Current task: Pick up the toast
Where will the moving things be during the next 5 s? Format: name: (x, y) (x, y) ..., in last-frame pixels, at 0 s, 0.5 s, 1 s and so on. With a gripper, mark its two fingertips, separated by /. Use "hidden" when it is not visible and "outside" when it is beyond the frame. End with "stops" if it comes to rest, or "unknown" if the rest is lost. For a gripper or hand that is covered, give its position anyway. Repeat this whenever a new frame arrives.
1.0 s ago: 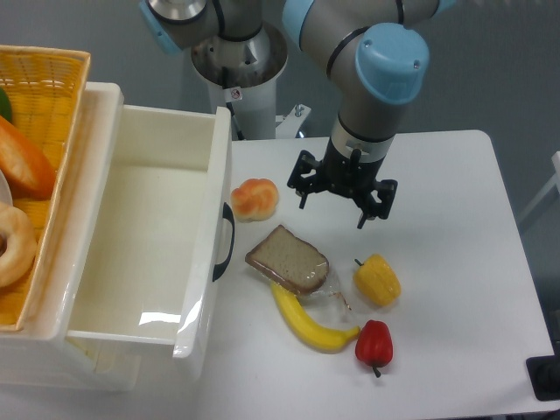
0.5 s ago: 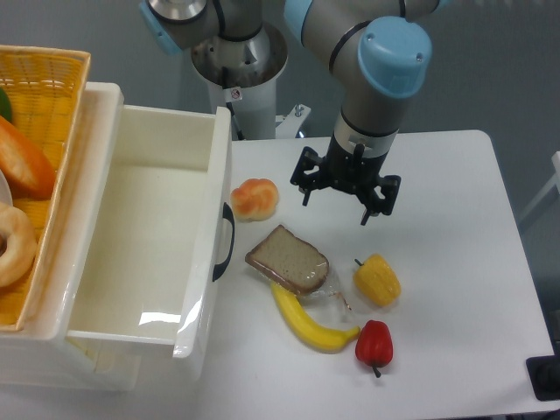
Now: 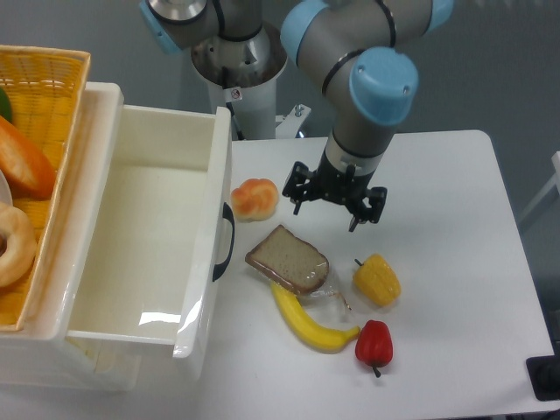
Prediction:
gripper: (349, 225)/(298, 209) (329, 255)/(283, 239) (323, 252)/(276, 249) (329, 233)/(284, 248) (318, 239)/(274, 258) (307, 255)/(264, 275) (303, 260)/(260, 279) (296, 261)/(254, 279) (294, 260)/(251, 277) (305, 257)/(263, 273) (304, 257)/(262, 273)

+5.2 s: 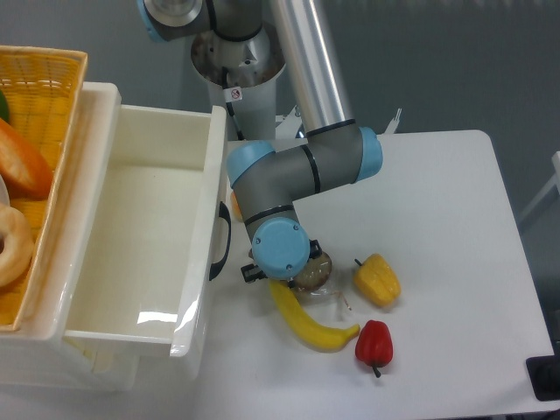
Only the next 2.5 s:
toast slice in clear plastic bag: (294, 259) (297, 262) (301, 261) (314, 262) (321, 261) (320, 260)
yellow banana: (306, 323) (263, 333) stops
gripper: (301, 259)/(264, 273) (288, 262)/(277, 266) (289, 260)/(280, 263) (306, 248)/(297, 249) (311, 244)/(302, 244) (317, 231)/(309, 229)

